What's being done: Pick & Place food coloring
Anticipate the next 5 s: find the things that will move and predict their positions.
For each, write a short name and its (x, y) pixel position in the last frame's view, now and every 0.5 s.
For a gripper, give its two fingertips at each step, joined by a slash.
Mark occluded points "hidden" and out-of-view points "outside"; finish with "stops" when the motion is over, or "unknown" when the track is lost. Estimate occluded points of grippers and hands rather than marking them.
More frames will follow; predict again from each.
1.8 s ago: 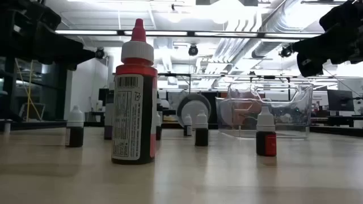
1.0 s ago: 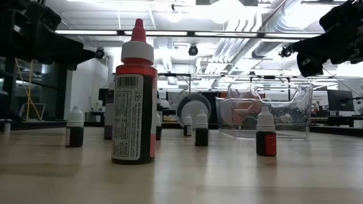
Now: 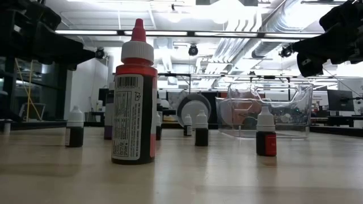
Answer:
robot's right gripper: (293, 48)/(293, 48) (293, 48)/(293, 48) (293, 48)/(293, 48) (291, 49)/(291, 49) (296, 36)/(296, 36) (296, 19)/(296, 19) (288, 8)/(288, 8) outside (241, 34)/(240, 34) (239, 29)/(238, 32) (275, 25)/(274, 30)

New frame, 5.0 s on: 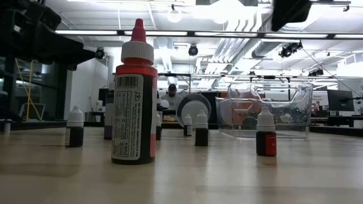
robot's right gripper: (275, 25)/(274, 30) outside (291, 55)/(291, 65) (273, 74)/(266, 78) (284, 82)/(260, 92) (285, 99)/(254, 104) (280, 121)/(251, 121) (273, 122)/(253, 121) (275, 121)/(260, 121) (275, 121)/(260, 121) (271, 121)/(263, 121)

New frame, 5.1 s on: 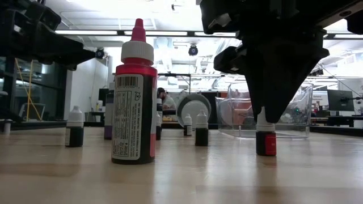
small red food coloring bottle: (266, 132) (261, 73) (256, 14) (244, 10) (237, 36) (239, 87) (235, 108) (231, 117) (229, 120) stops
robot's right gripper: (270, 120)/(263, 121) (267, 91)/(262, 93) outside/(255, 1) outside (240, 36)/(241, 38) (239, 81)/(240, 81) (231, 105)/(233, 105) (231, 112)/(234, 112) (227, 114)/(230, 115) stops

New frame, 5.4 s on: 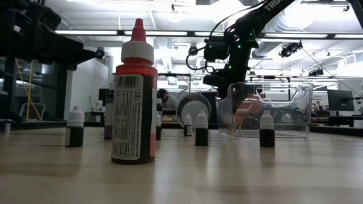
robot's right gripper: (225, 114)/(231, 115) (225, 112)/(233, 112) (227, 79)/(236, 81) (235, 38)/(240, 45) (262, 17)/(256, 28) (294, 36)/(279, 46) (283, 78)/(267, 83) (278, 98)/(262, 101) (278, 107)/(261, 109) (275, 120)/(259, 120) (274, 122)/(261, 122)

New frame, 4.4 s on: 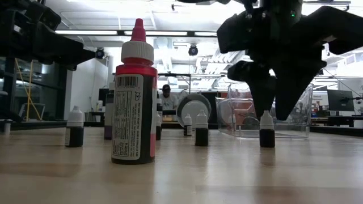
small dark food coloring bottle: (267, 130) (268, 130) (268, 130) (268, 130) (260, 113) (231, 54) (223, 24) (241, 46) (260, 80) (260, 103) (248, 117)
robot's right gripper: (279, 120)/(262, 120) (275, 122)/(261, 122) (273, 122)/(261, 122) (270, 122)/(264, 122) (269, 117)/(264, 118) (227, 39)/(225, 43) (214, 7)/(215, 9) (238, 40)/(240, 40) (258, 81)/(260, 81) (254, 101)/(256, 101) (246, 113)/(248, 113)

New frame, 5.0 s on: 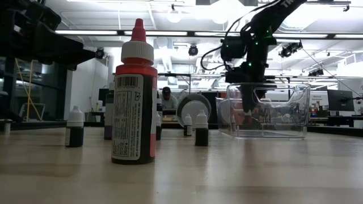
small dark food coloring bottle: (248, 117) (244, 119) (241, 122) stops
robot's right gripper: (246, 113)/(248, 113) (242, 117)/(244, 117) (240, 119)/(242, 119) (238, 119)/(242, 119) (238, 108)/(244, 109) (231, 66)/(236, 70) (221, 22)/(222, 30) outside outside/(192, 5) outside/(152, 9) (157, 21)/(141, 38)

